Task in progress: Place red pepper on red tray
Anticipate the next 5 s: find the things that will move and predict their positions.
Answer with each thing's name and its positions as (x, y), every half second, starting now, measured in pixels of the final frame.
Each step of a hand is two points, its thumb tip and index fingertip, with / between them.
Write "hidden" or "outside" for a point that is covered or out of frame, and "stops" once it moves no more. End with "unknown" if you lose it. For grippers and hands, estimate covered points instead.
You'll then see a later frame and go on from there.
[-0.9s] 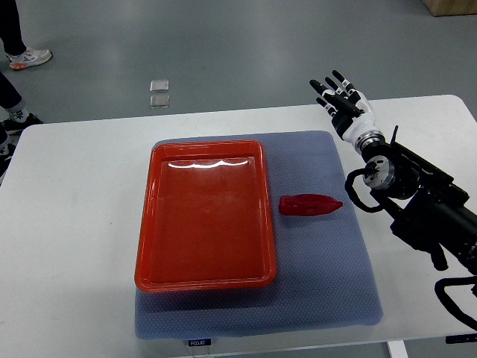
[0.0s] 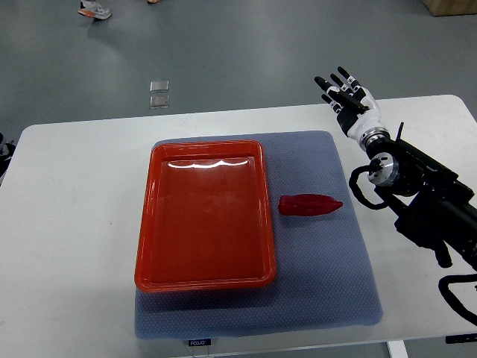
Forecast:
red pepper: (309, 205) (309, 205) (309, 205) (309, 205) (309, 205) (309, 205) (314, 208) (318, 204) (301, 167) (248, 154) (211, 178)
white and black robot hand: (316, 78)/(339, 68) (328, 49)/(355, 32) (322, 109)/(315, 55) (343, 183)/(299, 151) (321, 197)/(281, 165) (314, 219)/(277, 183) (309, 219)/(285, 203) (307, 213)/(288, 204) (287, 177)/(269, 167) (240, 165)/(217, 150) (218, 191)/(181, 159)

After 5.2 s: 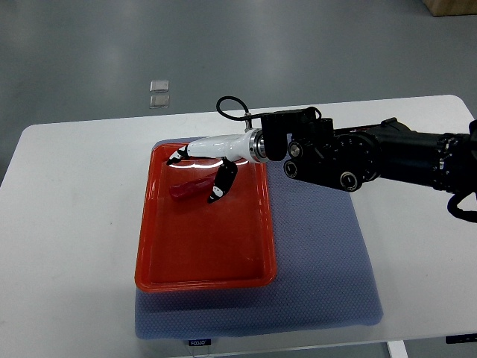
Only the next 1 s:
white and black robot hand: (209, 201)/(168, 163) (205, 109)/(194, 57) (266, 68)/(287, 44)

